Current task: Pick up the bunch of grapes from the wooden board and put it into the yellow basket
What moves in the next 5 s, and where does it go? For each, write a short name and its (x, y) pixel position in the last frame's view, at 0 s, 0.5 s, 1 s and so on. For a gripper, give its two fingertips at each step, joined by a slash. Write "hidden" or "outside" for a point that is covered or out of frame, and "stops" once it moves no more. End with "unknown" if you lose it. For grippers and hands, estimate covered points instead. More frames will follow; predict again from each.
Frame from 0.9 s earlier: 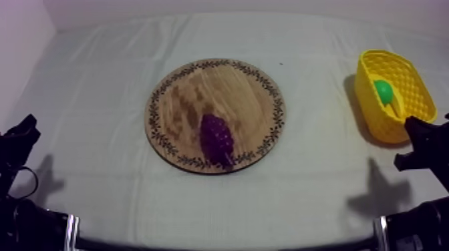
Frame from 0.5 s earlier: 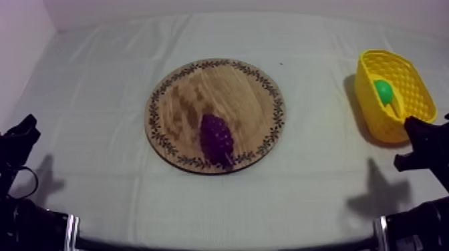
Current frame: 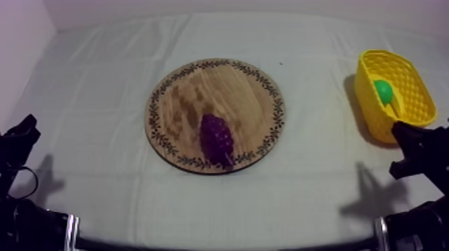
robot's right gripper: (399, 129)/(400, 129) (398, 109)/(398, 109) (364, 65)/(365, 64) (291, 44)/(292, 44) (248, 81)/(249, 80) (238, 92)/(253, 84) (221, 99)/(260, 81) (216, 127)/(256, 105) (209, 142)/(246, 120) (206, 143)/(240, 123) (210, 145)/(235, 130)

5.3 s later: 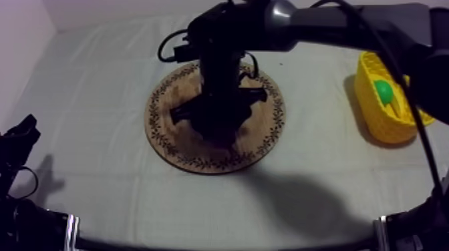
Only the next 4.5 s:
purple bunch of grapes: (220, 130) (234, 81) (278, 49) (354, 43) (408, 64) (413, 81) (398, 102) (395, 109) stops
robot's right gripper: (212, 135)/(237, 119) (214, 85)/(244, 70) (251, 47)/(281, 35) (338, 39)/(364, 32) (400, 64)/(423, 61) (405, 78)/(428, 78) (385, 92)/(413, 91) (385, 86)/(420, 85) (402, 76)/(427, 76) (421, 83)/(427, 83)

